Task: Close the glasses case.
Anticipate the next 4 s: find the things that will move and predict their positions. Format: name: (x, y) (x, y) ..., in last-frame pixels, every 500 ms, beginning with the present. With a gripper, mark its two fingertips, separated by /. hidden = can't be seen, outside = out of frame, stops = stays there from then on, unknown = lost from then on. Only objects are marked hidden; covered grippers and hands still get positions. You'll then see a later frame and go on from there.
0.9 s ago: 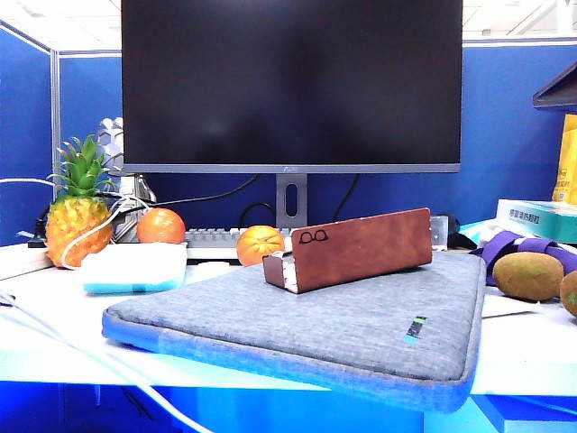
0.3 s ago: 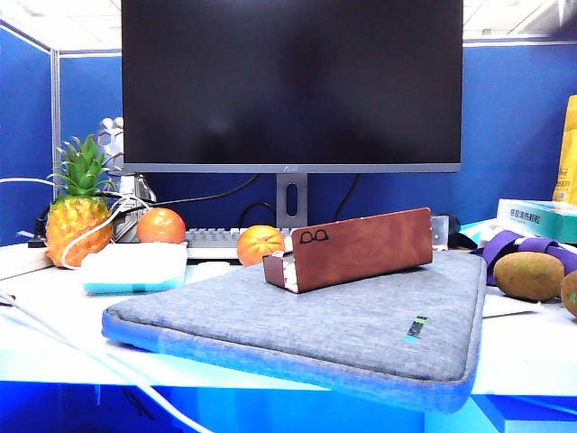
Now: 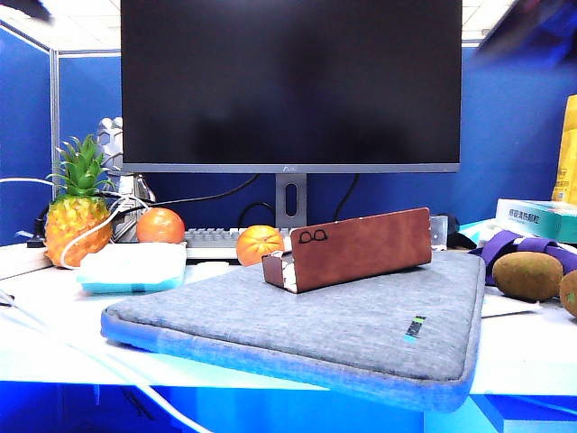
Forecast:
brown leather glasses case: (350, 251) (350, 251) (350, 251) (350, 251) (339, 252) (337, 258) stops
robot's left gripper: outside/(43, 12) (69, 93)/(105, 75) (162, 115)/(196, 108) (207, 154)/(238, 149) (214, 158)/(233, 151) (168, 120)/(196, 124) outside outside outside
robot's right gripper: (486, 41)/(486, 41) (400, 166)/(400, 166) (389, 223)/(389, 223) (379, 228)/(379, 228) (342, 226)/(342, 226) (316, 146)/(316, 146) outside outside (492, 83)/(492, 83)

